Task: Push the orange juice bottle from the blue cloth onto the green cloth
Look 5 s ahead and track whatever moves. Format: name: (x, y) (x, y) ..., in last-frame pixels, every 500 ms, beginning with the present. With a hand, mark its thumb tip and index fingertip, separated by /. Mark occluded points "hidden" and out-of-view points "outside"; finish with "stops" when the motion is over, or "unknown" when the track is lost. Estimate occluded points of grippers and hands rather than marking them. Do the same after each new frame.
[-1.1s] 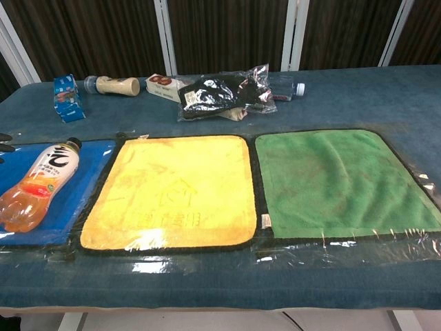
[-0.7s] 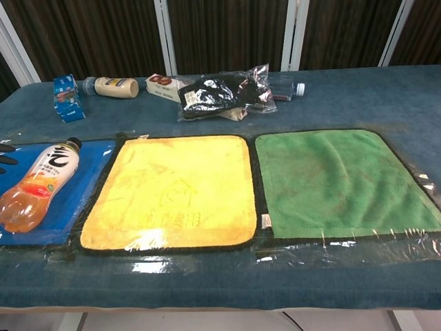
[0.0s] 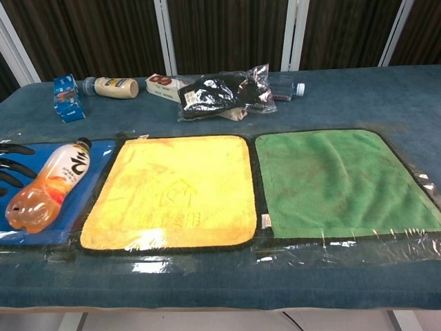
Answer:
orange juice bottle: (50, 187) (75, 187) (96, 187) (118, 186) (134, 186) (149, 186) (167, 186) (185, 187) (207, 187) (227, 187) (244, 187)
black five-fingered robot hand: (12, 148)/(34, 152) (37, 150)/(61, 154) (56, 149)/(81, 154) (78, 150)/(102, 155) (96, 152)/(120, 157) (111, 152)/(134, 157) (127, 154)/(151, 161) (144, 158)/(168, 164) (161, 159)/(190, 163) (181, 160)/(208, 165) (198, 161)/(223, 168)

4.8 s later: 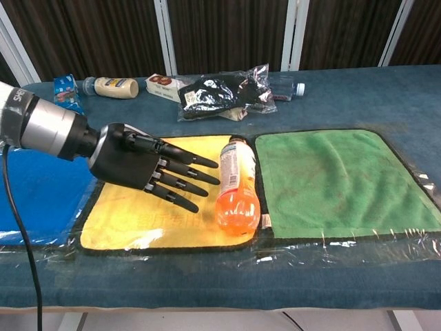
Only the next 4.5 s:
orange juice bottle: (238, 187) (252, 187) (268, 187) (282, 187) (298, 188) (318, 188) (335, 188) stops
black five-fingered robot hand: (192, 159)/(218, 166) (208, 163)/(231, 170) (224, 158)/(243, 166) (239, 158)/(258, 168) (257, 162)/(274, 171) (280, 168)/(296, 176) (301, 170)/(317, 177) (299, 171)/(316, 169) (225, 171)/(258, 134) (87, 163)/(131, 101)

